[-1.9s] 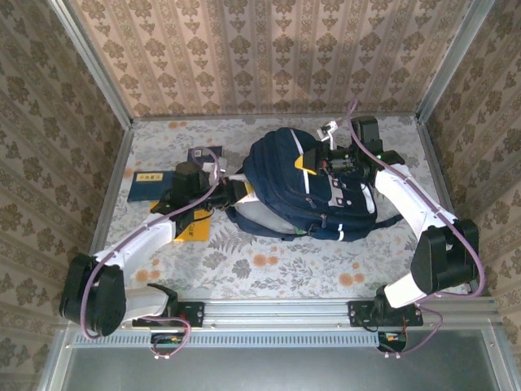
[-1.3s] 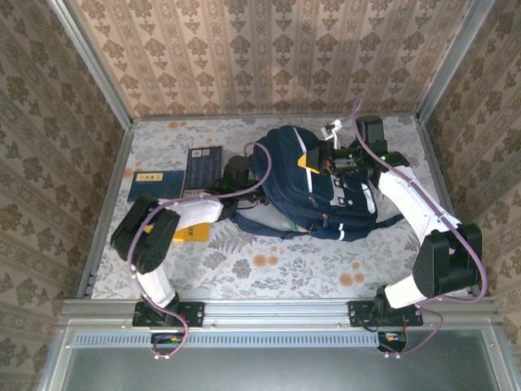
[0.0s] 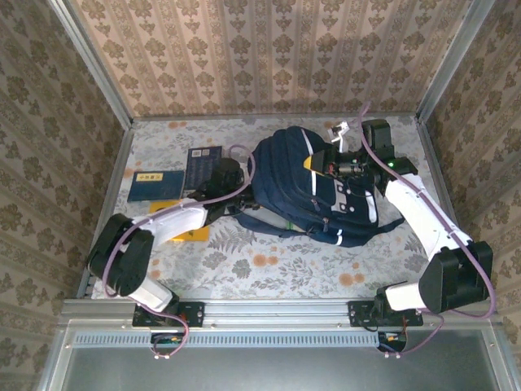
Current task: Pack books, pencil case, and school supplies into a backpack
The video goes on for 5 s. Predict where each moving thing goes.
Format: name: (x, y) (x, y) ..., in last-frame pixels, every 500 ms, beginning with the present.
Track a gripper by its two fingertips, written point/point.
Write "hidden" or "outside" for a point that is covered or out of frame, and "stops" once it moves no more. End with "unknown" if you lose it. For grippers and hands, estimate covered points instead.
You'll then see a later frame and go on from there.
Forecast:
navy backpack: (309, 190) (311, 192) (316, 194) (326, 194) (336, 195) stops
yellow illustrated book: (178, 221) (178, 221) (179, 221) (181, 220) (183, 219) (203, 225) (229, 231) (229, 231) (226, 234) (225, 238) (225, 239)
left gripper: (267, 193)/(263, 204) (255, 194)/(249, 204) (243, 195)/(233, 206) (231, 198)/(215, 212) (219, 201)/(196, 217) (230, 211)/(205, 225) (246, 224)/(221, 233) (227, 230)/(204, 247) (222, 232)/(198, 253) stops
right gripper: (303, 163)/(304, 167) (300, 168)/(302, 173) (297, 174)/(299, 181) (293, 182)/(296, 193) (288, 191)/(294, 205) (277, 196)/(283, 210) (264, 200)/(269, 212) (250, 209)/(257, 219) (245, 223)/(254, 233) (242, 231)/(253, 239) (239, 229)/(249, 235)

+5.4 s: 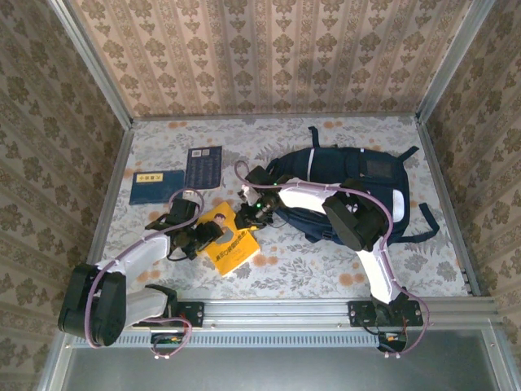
yellow illustrated book: (225, 239) (228, 223) (231, 207) (232, 201) (232, 201) (234, 201) (241, 197) (252, 181) (261, 167) (253, 171) (233, 178)
left gripper: (222, 231)/(198, 253) (221, 219)/(199, 240) (220, 208)/(201, 227) (222, 200)/(207, 217) (226, 196)/(217, 209) (229, 197)/(224, 203) (232, 194)/(226, 204) (240, 187)/(230, 204) (251, 182)/(241, 196) (247, 186)/(241, 193) (228, 194)/(225, 198)
right gripper: (237, 226)/(246, 230) (238, 213)/(244, 217) (239, 200)/(242, 205) (239, 195)/(242, 200) (240, 193)/(246, 199) (243, 187)/(257, 197) (247, 186)/(252, 192) (261, 176)/(265, 181) (271, 167)/(274, 173) (281, 166)/(285, 175) (299, 164)/(306, 174)

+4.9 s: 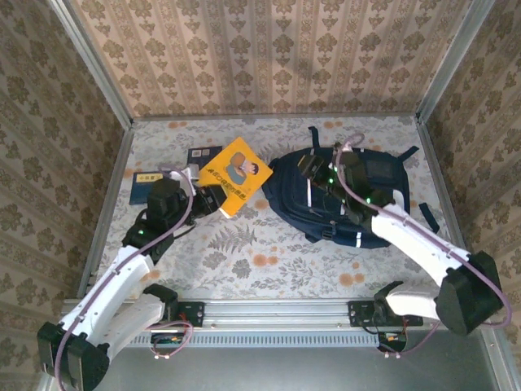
navy backpack: (338, 195) (338, 195) (333, 197) (329, 198) (325, 200) (320, 200) (318, 200) (320, 200) (319, 200) (309, 204) (322, 203)
yellow illustrated book: (234, 177) (227, 185) (236, 186) (244, 188) (253, 189) (277, 190) (291, 191) hidden hidden hidden hidden
left gripper: (230, 192)/(227, 196) (220, 202)/(217, 205) (229, 201)/(226, 205) (238, 201)/(235, 204) (247, 200)/(243, 204) (268, 198)/(265, 202) (288, 196)/(286, 200) (303, 195)/(300, 200) (293, 192)/(287, 204) (260, 184)/(252, 204) (227, 184)/(209, 201)
right gripper: (299, 163)/(306, 174) (299, 167)/(306, 175) (304, 168)/(309, 175) (309, 170)/(313, 175) (314, 171)/(316, 175) (312, 168)/(314, 172) (311, 166)/(313, 170) (311, 166)/(314, 170) (313, 167)/(316, 171) (316, 172)/(317, 176) (313, 175)/(317, 188)

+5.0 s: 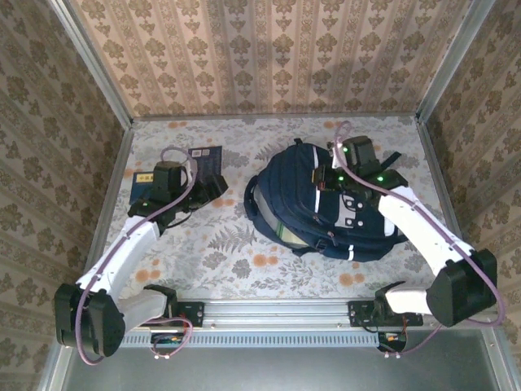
navy backpack: (322, 203) (340, 205) stops
dark navy book with barcode: (204, 169) (204, 169) (208, 176) (212, 184) (223, 214) (230, 232) (230, 232) (229, 231) (229, 230) (233, 207) (235, 207)
left gripper: (227, 184)/(209, 201) (221, 160)/(204, 175) (226, 165)/(207, 184) (230, 171)/(209, 192) (234, 196)/(210, 218) (226, 214)/(203, 235) (222, 218)/(200, 239) (224, 219)/(201, 239) (225, 219)/(202, 239) (227, 205)/(210, 223) (233, 196)/(223, 206)
right gripper: (313, 175)/(317, 188) (309, 178)/(314, 191) (296, 185)/(303, 198) (284, 191)/(291, 204) (272, 192)/(280, 205) (254, 206)/(262, 217) (246, 218)/(255, 231) (243, 220)/(251, 231) (239, 219)/(243, 224) (243, 196)/(246, 200) (247, 194)/(251, 200)

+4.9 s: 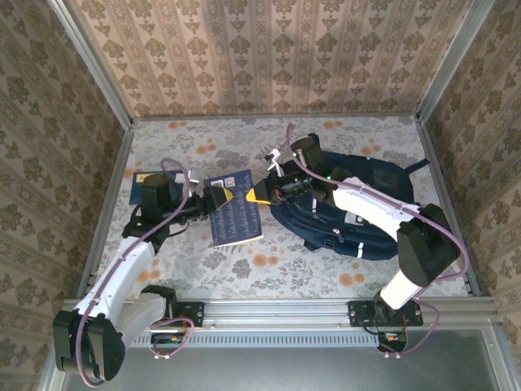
navy backpack: (342, 204) (342, 204) (342, 204) (342, 204) (342, 204) (342, 204) (342, 204) (342, 204) (340, 205) (332, 206) (323, 207)
dark navy book with barcode: (234, 209) (240, 201) (235, 205) (239, 203) (245, 192) (251, 179) (254, 168) (242, 166) (232, 166) (226, 177) (220, 187)
left gripper: (233, 195)/(222, 207) (232, 196)/(228, 200) (228, 200)/(225, 204) (231, 197)/(227, 201) (237, 192)/(231, 200) (243, 186)/(234, 199) (246, 181)/(236, 197) (236, 181)/(230, 191) (228, 183)/(225, 188) (223, 192)/(220, 196) (218, 200)/(216, 204)
right gripper: (246, 195)/(248, 200) (253, 190)/(261, 196) (294, 173)/(304, 182) (270, 173)/(281, 184) (266, 170)/(274, 179) (267, 166)/(273, 173) (271, 163)/(275, 169) (288, 163)/(294, 172) (302, 164)/(309, 175) (303, 170)/(307, 178) (304, 177)/(305, 182)

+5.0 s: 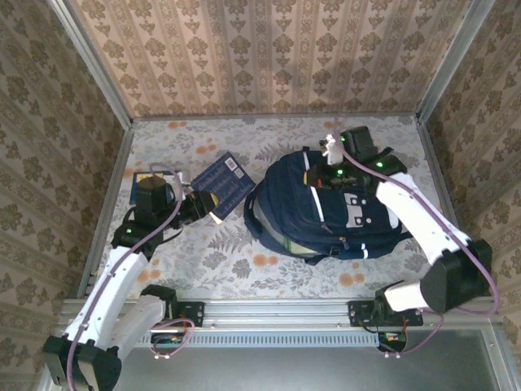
navy backpack: (323, 207) (322, 207) (319, 204) (320, 203) (321, 203) (337, 202) (353, 202) stops
dark navy book with barcode: (220, 187) (253, 198) (290, 198) hidden hidden hidden hidden hidden hidden hidden hidden
blue book with yellow label: (157, 187) (157, 187) (157, 187) (157, 187) (157, 187) (157, 187) (157, 187) (158, 187) (170, 186) (192, 196) (206, 219)
left gripper: (218, 200)/(216, 204) (243, 207)/(239, 210) (277, 205)/(273, 216) (298, 197)/(294, 205) (274, 193)/(266, 209) (237, 178)/(223, 194) (200, 164)/(180, 179) (190, 162)/(164, 186) (201, 160)/(177, 185) (222, 170)/(198, 196) (235, 196)/(207, 220)
right gripper: (304, 177)/(305, 182) (310, 173)/(312, 177) (308, 169)/(310, 173) (311, 167)/(313, 171) (315, 167)/(317, 172) (313, 169)/(317, 178) (310, 171)/(316, 185) (296, 198)/(302, 212) (289, 201)/(296, 214) (282, 202)/(291, 214) (260, 203)/(269, 213)

